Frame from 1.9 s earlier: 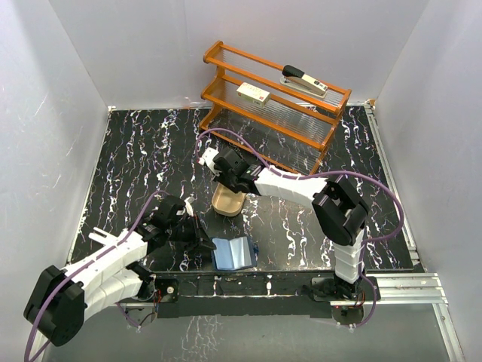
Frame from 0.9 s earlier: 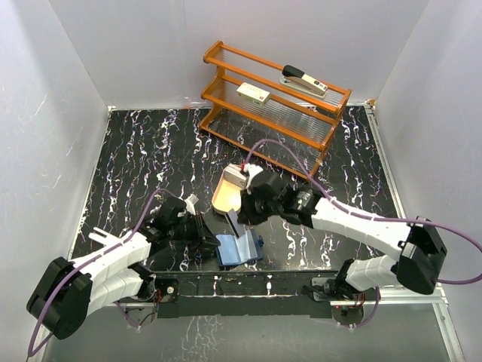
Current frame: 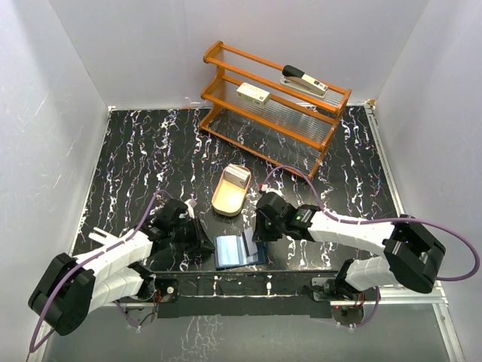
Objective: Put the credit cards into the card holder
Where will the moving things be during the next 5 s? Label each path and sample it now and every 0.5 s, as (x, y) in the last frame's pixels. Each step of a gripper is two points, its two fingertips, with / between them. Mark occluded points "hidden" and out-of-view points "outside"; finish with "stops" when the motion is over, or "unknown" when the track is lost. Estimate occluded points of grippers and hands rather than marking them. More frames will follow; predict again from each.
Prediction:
grey card with black stripe: (249, 241) (249, 243) (248, 243) (246, 244) (244, 246) (242, 248) (240, 250) (240, 250) (238, 251) (235, 251) (231, 252)
robot's right gripper: (253, 239)/(255, 239) (250, 239)/(251, 239) (251, 242)/(252, 242) (247, 238)/(249, 238) (246, 243)/(247, 243) (243, 246)/(245, 246) (243, 247)/(245, 248) (243, 247)/(247, 248) (239, 249)/(243, 249) (235, 251)/(240, 251) (229, 255)/(233, 255)

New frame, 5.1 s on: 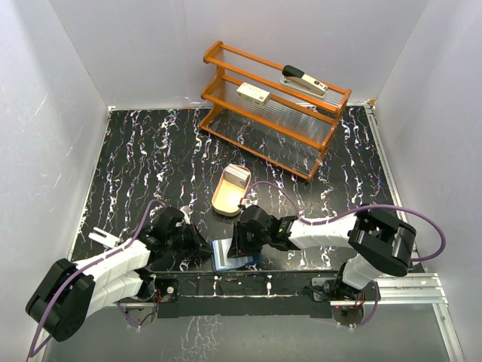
robot's right gripper: (228, 255)/(233, 255) (225, 247)/(237, 246) (222, 245)/(236, 244) (222, 246)/(231, 245) (227, 245)/(236, 243) (242, 246)/(252, 244) (233, 225)/(244, 221) (235, 184)/(249, 177) (233, 179)/(244, 169) stops

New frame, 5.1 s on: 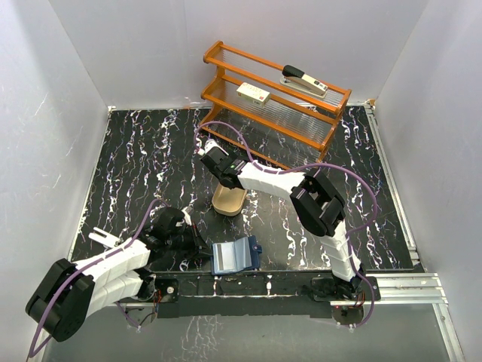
white printed card: hidden hidden hidden hidden hidden hidden hidden (237, 211) (227, 216) (223, 218) (218, 222)
robot's left gripper: (213, 254)/(214, 253) (213, 254)/(214, 253) (213, 253)/(214, 253) (212, 254)/(213, 253) (212, 254)/(213, 253) (210, 253)/(212, 252) (205, 250)/(212, 247) (210, 232)/(220, 226) (219, 216)/(223, 209) (219, 210)/(219, 210) (213, 215)/(213, 215)
robot's right gripper: (236, 177)/(245, 168) (237, 175)/(244, 168) (239, 173)/(243, 169) (240, 172)/(242, 170) (238, 171)/(240, 169) (235, 174)/(237, 173) (239, 188)/(241, 188) (240, 210)/(241, 210) (231, 214)/(232, 214) (230, 217)/(233, 218) (239, 224)/(248, 227)

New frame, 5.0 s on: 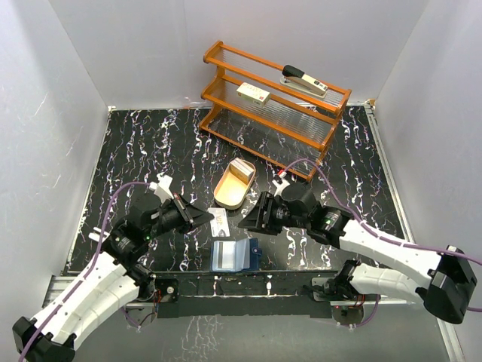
white printed card: (218, 222) (222, 234) (224, 249) (226, 252) (226, 254) stops
robot's left gripper: (213, 215)/(213, 215) (217, 228)/(218, 227) (219, 241)/(220, 240) (222, 244)/(223, 243) (223, 246)/(223, 246) stops
robot's right gripper: (239, 224)/(248, 228) (242, 241)/(250, 242) (249, 247)/(254, 247) (252, 251)/(256, 250) (251, 251)/(255, 250) (250, 251)/(254, 250) (243, 246)/(249, 245) (241, 250)/(246, 250) (247, 253)/(251, 253) stops

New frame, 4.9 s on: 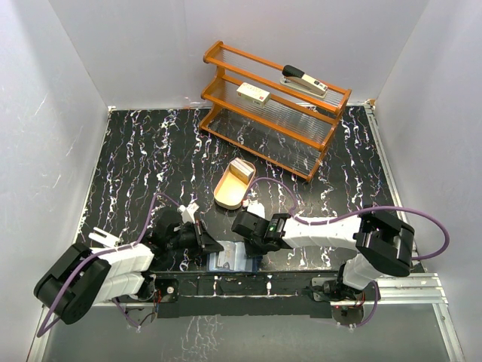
robot's left gripper: (223, 248)/(223, 248) (223, 249)/(224, 248) (224, 248)/(225, 248) (224, 247)/(225, 246) (225, 246)/(226, 246) (224, 248)/(225, 248) (228, 249)/(229, 248) (222, 247)/(230, 243) (224, 248)/(232, 244) (227, 248)/(234, 244) (219, 249)/(230, 243)

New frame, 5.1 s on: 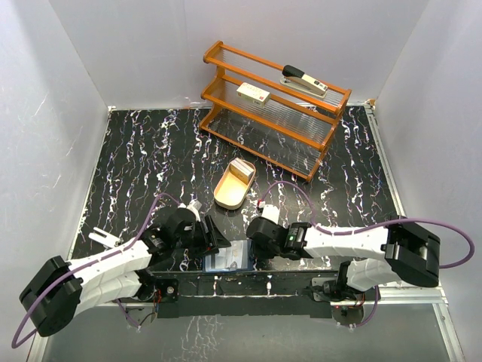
robot's left gripper: (219, 250)/(230, 244) (220, 251)/(233, 245) (223, 253)/(235, 244) (227, 251)/(238, 241) (221, 249)/(234, 240) (225, 250)/(238, 240) (231, 251)/(245, 241) (218, 243)/(235, 233) (204, 245)/(217, 233) (206, 251)/(220, 239) (207, 249)/(221, 237)
robot's right gripper: (250, 253)/(254, 252) (251, 255)/(254, 255) (247, 255)/(251, 255) (245, 255)/(249, 255) (247, 254)/(251, 254) (246, 254)/(249, 254) (247, 254)/(251, 254) (247, 244)/(253, 244) (227, 251)/(232, 251) (229, 256)/(231, 256) (229, 256)/(231, 256)

